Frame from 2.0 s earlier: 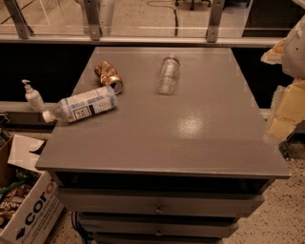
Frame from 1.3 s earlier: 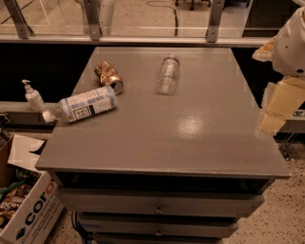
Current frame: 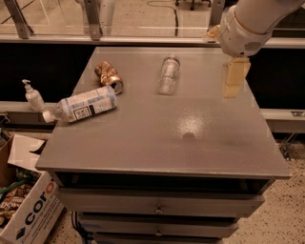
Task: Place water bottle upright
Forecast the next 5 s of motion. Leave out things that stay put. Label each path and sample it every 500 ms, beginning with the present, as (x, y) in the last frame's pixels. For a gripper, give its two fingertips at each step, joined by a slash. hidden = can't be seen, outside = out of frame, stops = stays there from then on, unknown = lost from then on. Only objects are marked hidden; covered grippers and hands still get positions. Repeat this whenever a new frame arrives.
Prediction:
robot gripper with yellow fingers: (203, 39)/(228, 100) (203, 39)/(229, 100) (200, 37)/(228, 97) (194, 37)/(227, 92) (183, 42)/(225, 86) (176, 47)/(224, 86) (172, 50)/(223, 87) (168, 51)/(220, 86) (167, 51)/(219, 85) (162, 52)/(214, 82) (155, 57)/(208, 80)

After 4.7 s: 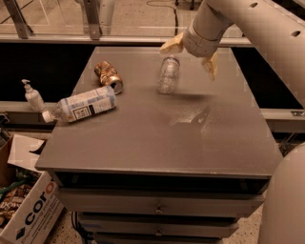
clear water bottle with red-striped label: (169, 74) (169, 74) (169, 74) (169, 74) (169, 74) (175, 73) (180, 71) (183, 70) stops
robot gripper with yellow fingers: (160, 52)/(213, 81) (153, 59)/(206, 80) (145, 66)/(199, 79) (148, 67)/(196, 76) (151, 67)/(194, 74) (163, 70)/(187, 74) (167, 69)/(189, 73) (171, 67)/(192, 71) (171, 66)/(192, 71) (170, 65)/(191, 70) (173, 64)/(190, 71)

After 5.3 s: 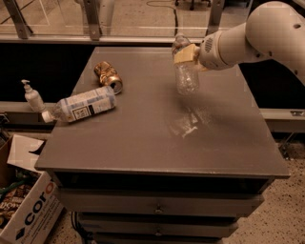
clear water bottle with red-striped label: (185, 65) (184, 61) (183, 59) (180, 58) (178, 56) (177, 56) (179, 58) (186, 61) (191, 68) (193, 75) (195, 80)
robot gripper with yellow fingers: (174, 62)/(189, 69) (173, 58)/(187, 64) (173, 58)/(184, 61) (171, 58)/(182, 60) (169, 59)/(179, 58) (168, 60)/(178, 58) (172, 64)/(181, 59) (180, 70)/(188, 62) (186, 76)/(194, 66) (188, 83)/(196, 72) (190, 88)/(198, 77)

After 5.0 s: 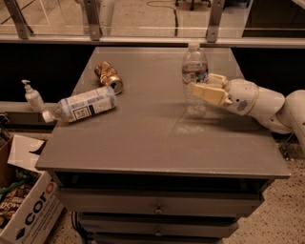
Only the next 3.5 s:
clear water bottle with red-striped label: (195, 80) (202, 81) (208, 81) (213, 81) (215, 82) stops
robot gripper with yellow fingers: (190, 88)/(198, 77) (196, 90)/(205, 78) (202, 91)/(212, 79) (208, 92)/(217, 79) (209, 93)/(218, 80) (209, 94)/(219, 80) (209, 96)/(219, 81) (215, 109)/(226, 76)

